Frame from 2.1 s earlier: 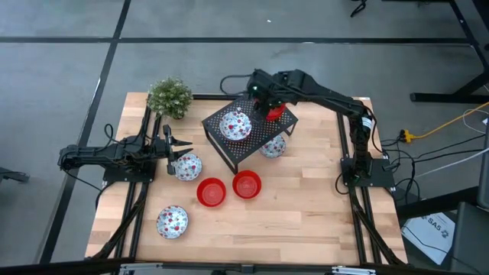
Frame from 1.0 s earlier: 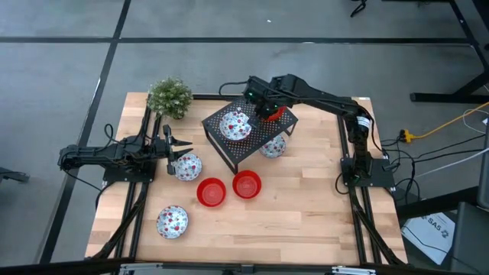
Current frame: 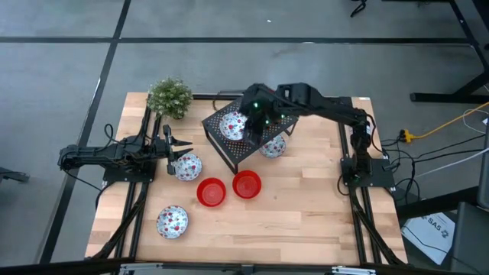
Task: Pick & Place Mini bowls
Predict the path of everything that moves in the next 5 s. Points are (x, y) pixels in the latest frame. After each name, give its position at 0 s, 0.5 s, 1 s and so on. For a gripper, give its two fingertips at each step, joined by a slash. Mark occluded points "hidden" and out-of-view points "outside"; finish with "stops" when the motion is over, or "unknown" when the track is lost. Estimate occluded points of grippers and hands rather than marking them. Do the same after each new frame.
red mini bowl: (247, 184) (247, 184) (247, 184) (247, 184) (246, 183) (246, 183) (246, 183) (247, 184) (247, 194) (234, 207) (222, 212)
robot's right gripper: (242, 130)/(245, 123) (239, 159)/(239, 149) (248, 191)/(247, 181) (250, 209)/(248, 201) (254, 206)/(252, 197) (244, 206)/(242, 198) (249, 200)/(248, 191) (250, 197)/(250, 196) (249, 210)/(249, 210) (240, 233)/(240, 233) (227, 232)/(227, 232)

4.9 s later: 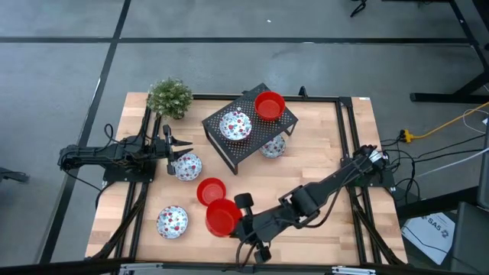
red mini bowl: (224, 218) (215, 191) (210, 158) (212, 123) (216, 107) (236, 86) (256, 92) (268, 97) (269, 103) stops
robot's right gripper: (229, 235)/(229, 235) (221, 213)/(221, 213) (211, 170)/(211, 170) (212, 137)/(212, 136) (214, 123)/(214, 122) (231, 98)/(231, 98) (261, 92)/(261, 92) (265, 96)/(265, 95) (263, 105)/(263, 105) (261, 111)/(262, 110) (260, 113)/(262, 109)

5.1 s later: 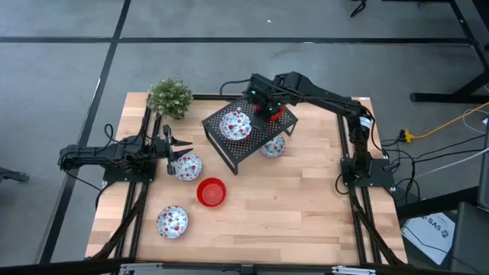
floral patterned mini bowl: (272, 145) (272, 145) (272, 145) (272, 145) (272, 145) (272, 145) (272, 145) (272, 145) (271, 144) (272, 145) (275, 156)
robot's right gripper: (259, 115)/(262, 110) (260, 114)/(264, 107) (256, 105)/(260, 97) (253, 122)/(255, 113) (266, 151)/(265, 141) (274, 159)/(274, 150) (276, 166)/(275, 158) (278, 162)/(277, 155) (275, 159)/(275, 152) (274, 160)/(274, 159) (275, 168)/(275, 167)

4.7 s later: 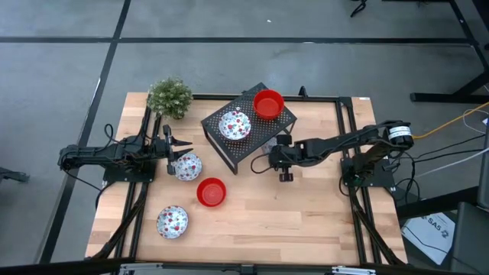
floral patterned mini bowl: (274, 145) (276, 163) (264, 183) (249, 173) (244, 161) (231, 137) (234, 121) (236, 115) (236, 120) (235, 124) (234, 124)
robot's right gripper: (275, 161)/(275, 160) (273, 177)/(273, 177) (268, 193)/(268, 193) (254, 184)/(254, 183) (250, 170)/(250, 170) (236, 149)/(236, 148) (236, 134)/(236, 134) (239, 129)/(239, 128) (239, 133)/(239, 132) stops

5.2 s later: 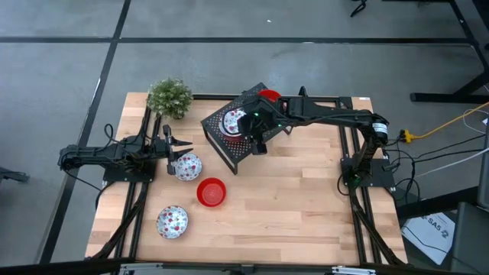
red mini bowl: (211, 192) (211, 192) (211, 192) (211, 192) (211, 192) (211, 192) (210, 192) (216, 209) (219, 216) (221, 204) (228, 180)
robot's right gripper: (240, 137)/(239, 129) (230, 145)/(228, 134) (224, 162)/(220, 151) (227, 203)/(222, 194) (227, 218)/(222, 210) (217, 211)/(212, 203) (219, 204)/(216, 199) (227, 215)/(227, 214) (228, 238)/(228, 238) (228, 220)/(228, 220) (233, 204)/(233, 204)

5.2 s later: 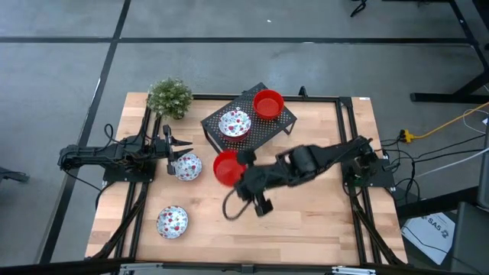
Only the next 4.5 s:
red mini bowl: (231, 168) (240, 118) (250, 112) (260, 107) (267, 103) stops
robot's right gripper: (235, 188)/(235, 187) (238, 137)/(238, 137) (256, 106)/(256, 106) (263, 97)/(263, 96) (261, 106)/(261, 106) (261, 109)/(262, 108) (259, 112)/(262, 108) (255, 107)/(260, 100) (256, 107)/(257, 106) (255, 110)/(255, 109)

